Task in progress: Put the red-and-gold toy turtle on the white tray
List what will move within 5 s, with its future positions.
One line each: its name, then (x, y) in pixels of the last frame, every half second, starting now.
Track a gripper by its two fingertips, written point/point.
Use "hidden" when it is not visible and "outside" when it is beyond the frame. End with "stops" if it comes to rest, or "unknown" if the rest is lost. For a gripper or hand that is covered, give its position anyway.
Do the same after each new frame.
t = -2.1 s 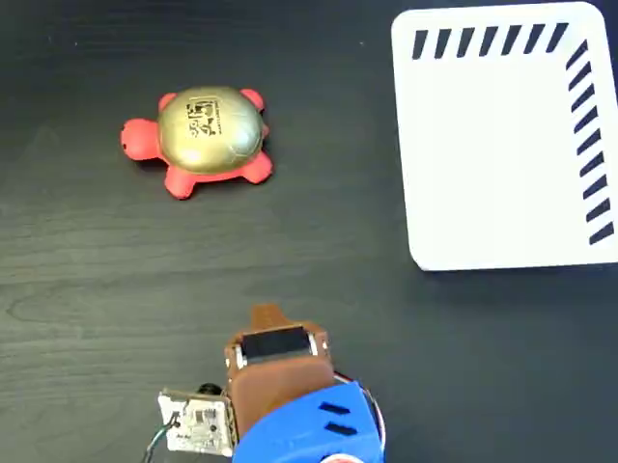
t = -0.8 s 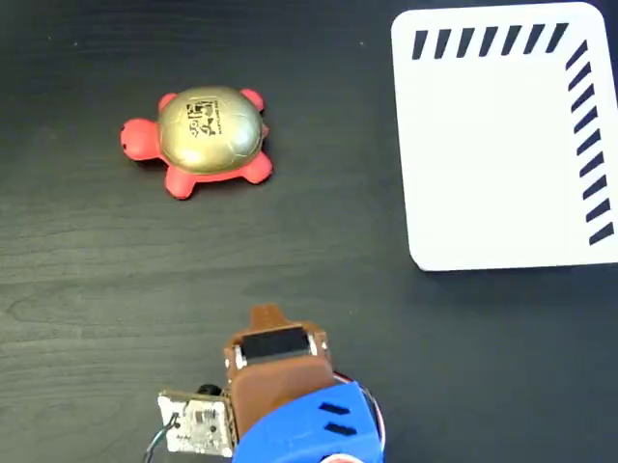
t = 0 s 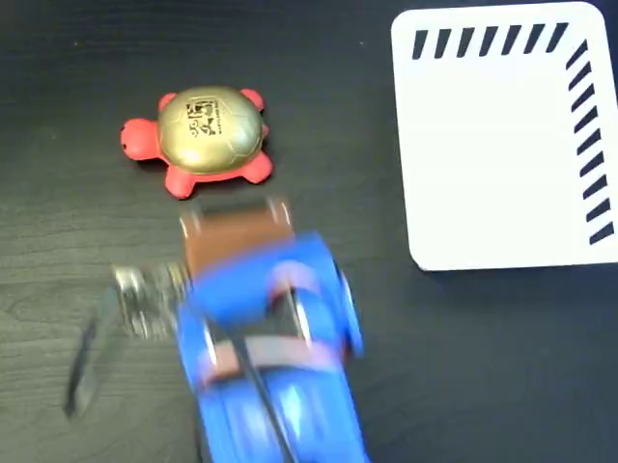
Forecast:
red-and-gold toy turtle: (201, 139) hidden hidden (201, 139) (201, 139) (201, 139) (201, 139) (201, 139) hidden hidden (191, 89)
robot gripper: (235, 220)/(239, 243) (202, 113)/(215, 178) (202, 96)/(218, 180) (205, 86)/(224, 188) (195, 87)/(220, 188) (195, 85)/(218, 184) (200, 88)/(219, 180) (203, 92)/(218, 174) (199, 95)/(214, 169) (198, 82)/(213, 158) (194, 43)/(209, 123)

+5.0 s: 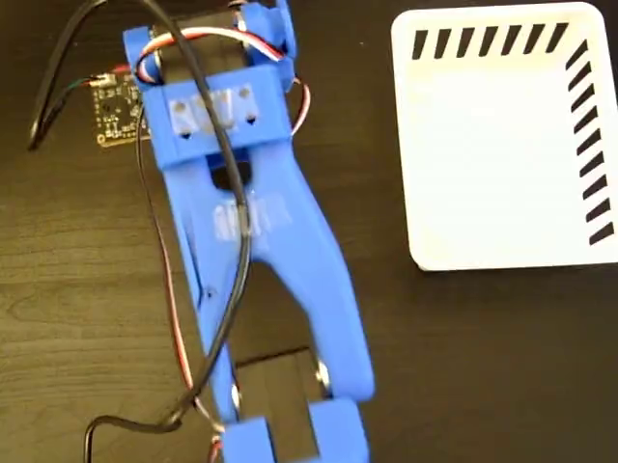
red-and-gold toy turtle: (191, 89) (336, 82) (481, 76) (519, 99) (515, 103) (517, 113) (495, 126) (490, 135) stops
robot gripper: (194, 43)/(209, 123) (349, 39)/(348, 121) (504, 35)/(487, 118) (545, 59)/(519, 139) (541, 63)/(516, 143) (544, 72)/(518, 152) (548, 55)/(516, 152) (543, 49)/(512, 147) (469, 18)/(452, 73) (318, 40)/(316, 62) (240, 169)/(245, 185)

